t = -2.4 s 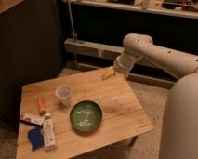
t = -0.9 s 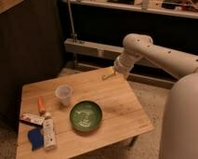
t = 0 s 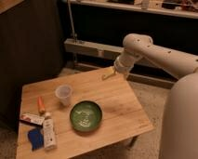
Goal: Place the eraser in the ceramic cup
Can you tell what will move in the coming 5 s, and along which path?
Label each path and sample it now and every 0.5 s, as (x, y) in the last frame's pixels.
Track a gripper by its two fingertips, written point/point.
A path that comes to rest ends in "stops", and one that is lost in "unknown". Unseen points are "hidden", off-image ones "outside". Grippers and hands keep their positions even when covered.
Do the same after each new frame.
robot's right gripper: (104, 79)/(122, 77) (94, 80)/(111, 76) (65, 88)/(83, 79) (44, 96)/(62, 82) (45, 96)/(63, 82) (42, 96)/(60, 81) (19, 94)/(35, 76) outside/(5, 81) outside/(10, 95) (3, 125)/(14, 104) (8, 129)/(22, 108)

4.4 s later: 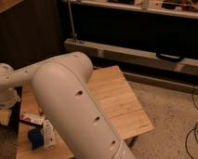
black and white eraser: (32, 120) (32, 120) (32, 120) (32, 120) (32, 120) (32, 120) (31, 110) (37, 92) (54, 79) (72, 77) (66, 78)
orange toy carrot: (41, 106) hidden hidden hidden hidden hidden (50, 102) (52, 101) stops
robot's right gripper: (3, 123)/(15, 102) (7, 128)/(20, 108) (12, 128)/(26, 109) (14, 128)/(27, 110) (17, 127)/(29, 111) (22, 122)/(26, 117) (21, 106)/(22, 105) (26, 85)/(27, 84) (47, 70)/(48, 69) (71, 68)/(72, 67) (73, 68)/(74, 68)

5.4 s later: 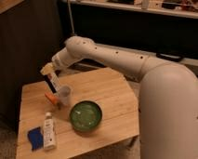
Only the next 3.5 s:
black and white eraser: (51, 80) (44, 79) (50, 78) (54, 81) (56, 84) (57, 86) (58, 87) (59, 88)
robot's right gripper: (49, 70)/(50, 69) (38, 69)/(39, 68) (47, 67)/(48, 66) (51, 72)/(52, 71) (53, 74)/(54, 73) (54, 76)/(55, 75) (49, 81)/(57, 75) (50, 86)/(62, 74)

